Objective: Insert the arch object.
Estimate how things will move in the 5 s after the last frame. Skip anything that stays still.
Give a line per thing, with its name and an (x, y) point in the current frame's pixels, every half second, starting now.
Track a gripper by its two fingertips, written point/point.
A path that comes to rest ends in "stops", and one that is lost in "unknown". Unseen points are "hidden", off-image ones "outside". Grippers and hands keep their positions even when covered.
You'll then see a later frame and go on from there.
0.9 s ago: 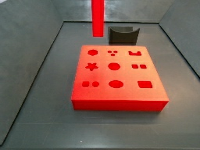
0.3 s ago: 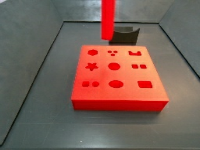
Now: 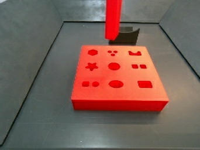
red arch peg: (114, 8) (119, 10) (123, 11) (136, 13) (145, 15) (145, 18) (143, 23) (142, 28) (141, 32) (141, 36) (140, 40)
gripper: outside outside outside outside outside (150, 4)/(146, 1) (149, 10)/(146, 6) (146, 19)/(143, 14) (147, 19)/(143, 15) (148, 23)/(144, 19) (145, 32)/(142, 26)

